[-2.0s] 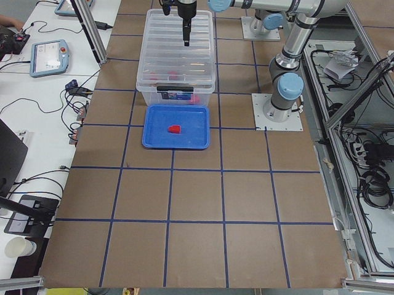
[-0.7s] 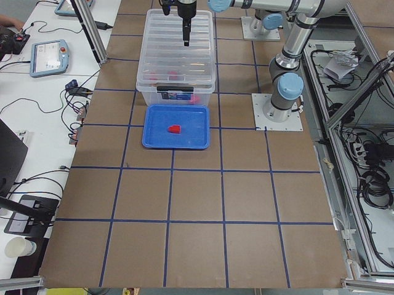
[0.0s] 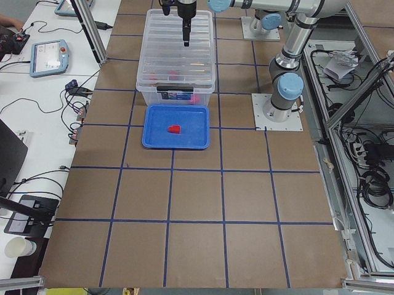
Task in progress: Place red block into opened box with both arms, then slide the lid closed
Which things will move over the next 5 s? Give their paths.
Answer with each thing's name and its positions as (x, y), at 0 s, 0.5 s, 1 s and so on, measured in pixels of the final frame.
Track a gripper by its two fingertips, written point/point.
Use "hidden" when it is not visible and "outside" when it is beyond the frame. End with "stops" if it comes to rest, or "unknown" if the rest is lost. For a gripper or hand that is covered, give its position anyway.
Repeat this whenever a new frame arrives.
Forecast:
clear plastic lid: (177, 48) (177, 47) (177, 47) (177, 44) (178, 40) (178, 35) (179, 32) (179, 28) (179, 25) stops
robot's left gripper: (186, 47)/(187, 34) (186, 47)/(187, 35) (186, 47)/(187, 34) (186, 47)/(187, 34) (186, 47)/(187, 34) (186, 47)/(187, 34) (186, 47)/(187, 35) (186, 47)/(187, 35) (187, 47)/(188, 35) (183, 53)/(185, 41) (179, 73)/(182, 59)
robot's right gripper: outside (176, 13)/(178, 4) (178, 15)/(179, 6) (178, 13)/(178, 3) (177, 8)/outside (177, 4)/outside outside outside outside outside outside

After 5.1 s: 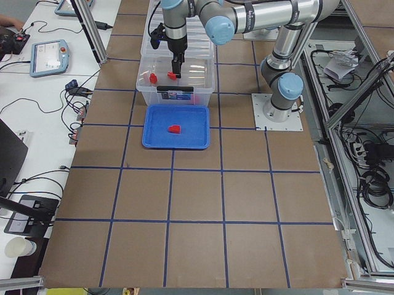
red block: (174, 129) (174, 129) (174, 129) (174, 129) (173, 128) (170, 125) (168, 111) (168, 86) (168, 65) (171, 73) (173, 79)
robot's left gripper: (179, 77)/(182, 63) (173, 109)/(178, 94) (170, 124)/(175, 108) (174, 132)/(178, 118) (175, 137)/(178, 125) (175, 132)/(176, 126) (163, 112)/(165, 106) (164, 72)/(166, 67) (170, 72)/(171, 67) (174, 80)/(175, 75) (175, 85)/(175, 80)

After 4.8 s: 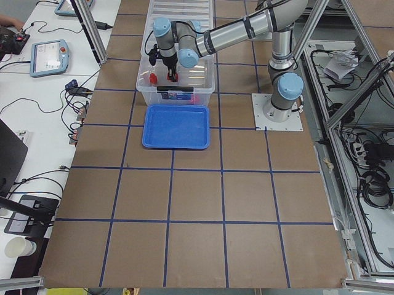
clear plastic lid: (179, 25) (179, 25) (179, 25) (179, 25) (179, 25) (179, 26) (179, 30) (178, 38) (178, 45) (178, 48) (178, 49)
robot's left gripper: (175, 82)/(175, 77) (175, 89)/(175, 84) (172, 87)/(173, 77) (172, 64)/(173, 51) (176, 38)/(180, 27) (178, 39)/(181, 26) (179, 44)/(182, 31) (180, 46)/(182, 33) stops
robot's right gripper: outside outside outside outside outside outside (185, 0)/outside (184, 8)/outside (185, 12)/(184, 4) outside outside

